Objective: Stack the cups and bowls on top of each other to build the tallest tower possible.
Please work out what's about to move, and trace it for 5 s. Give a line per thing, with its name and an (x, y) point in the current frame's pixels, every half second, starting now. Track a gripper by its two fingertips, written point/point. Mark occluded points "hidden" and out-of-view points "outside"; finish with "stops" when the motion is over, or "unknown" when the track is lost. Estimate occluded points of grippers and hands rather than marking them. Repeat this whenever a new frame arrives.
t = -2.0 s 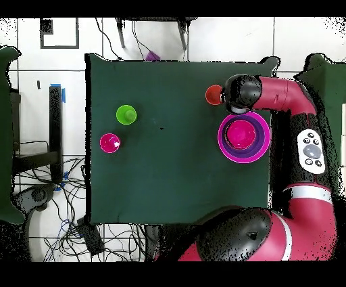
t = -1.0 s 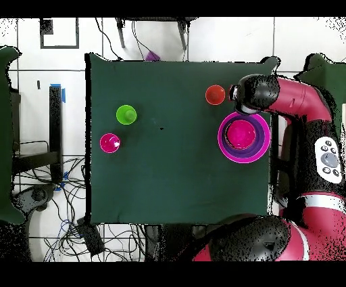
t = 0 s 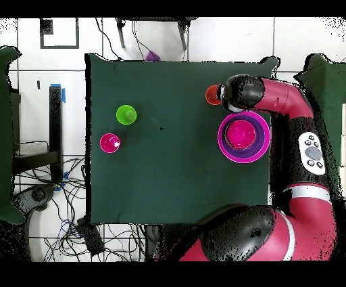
red cup: (215, 95) (215, 95) (207, 92) (205, 81) (211, 83) (223, 82) (233, 88) (233, 108) (225, 126) (224, 136) (229, 141)
gripper: (224, 93)/(234, 95) (216, 96)/(226, 98) (210, 91)/(216, 92) (215, 80)/(215, 80) (222, 85)/(222, 85) (237, 82)/(237, 82) (250, 88)/(250, 88) (244, 112)/(244, 112) (233, 130)/(233, 130) (235, 140)/(235, 140) (241, 143)/(241, 143)

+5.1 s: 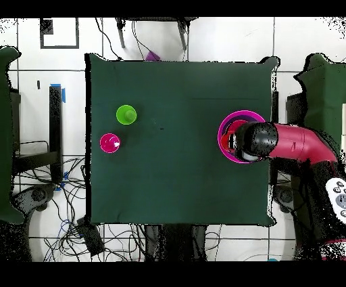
red cup: (231, 142) (233, 143) (235, 144) (239, 145) (242, 143) (242, 138) (243, 138) (245, 140) (246, 141) (249, 141) (252, 132)
gripper: (241, 143)/(241, 143) (242, 144)/(242, 144) (244, 145)/(244, 145) (248, 146)/(248, 146) (247, 147)/(253, 148) (245, 146)/(256, 147) (248, 142)/(257, 143) (255, 139)/(255, 139) (256, 141)/(256, 141) (260, 142)/(260, 142) (264, 133)/(264, 133)

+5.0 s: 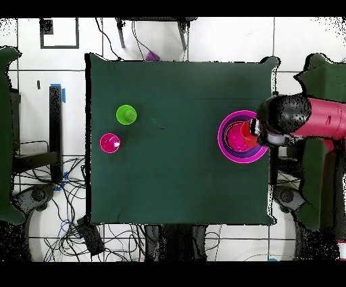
red cup: (252, 133) (246, 125) (242, 120) (238, 118) (238, 114) (236, 115) (234, 116) (235, 117) (238, 119) (238, 126) (227, 135)
gripper: (264, 133)/(264, 133) (258, 125)/(258, 125) (253, 120)/(253, 120) (248, 118)/(249, 119) (243, 117)/(254, 117) (242, 115)/(250, 115) (245, 115)/(245, 115) (246, 115)/(246, 115) (255, 117)/(255, 117) (250, 126)/(250, 126) (236, 135)/(236, 135)

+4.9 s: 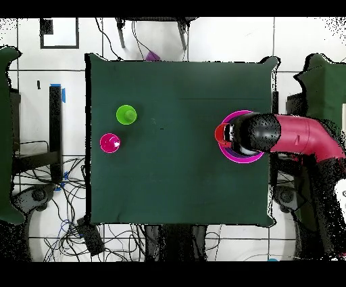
red cup: (227, 134) (225, 138) (227, 139) (229, 140) (234, 142) (238, 142) (242, 142) (241, 140) stops
gripper: (238, 133)/(238, 133) (237, 137)/(237, 137) (239, 138)/(239, 138) (241, 138)/(241, 138) (244, 142)/(244, 142) (249, 143)/(249, 143) (254, 143)/(254, 143) (253, 142)/(264, 143) (255, 141)/(266, 141) (257, 134)/(269, 135) (244, 106)/(256, 106)

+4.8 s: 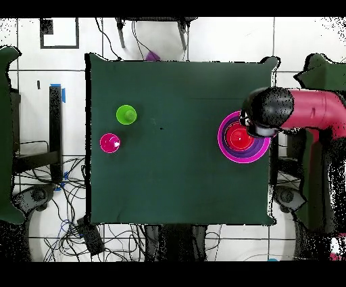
gripper: (252, 124)/(265, 124) (228, 83)/(241, 82) (199, 64)/(211, 63) (170, 66)/(181, 66) (154, 71)/(166, 71) (156, 65)/(168, 66) (150, 72)/(163, 73) (129, 81)/(142, 83) (124, 82)/(136, 84) (136, 86)/(147, 88) (146, 97)/(156, 98)

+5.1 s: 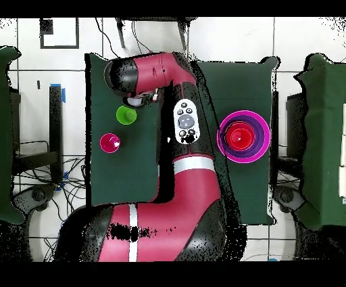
gripper: (148, 97)/(155, 99) (155, 103)/(155, 103) (155, 102)/(165, 103) (155, 99)/(165, 101) (140, 86)/(151, 89) (124, 87)/(135, 90) (118, 98)/(129, 101) (122, 104)/(132, 107) (121, 105)/(131, 108) (120, 104)/(130, 107) (119, 112)/(128, 114)

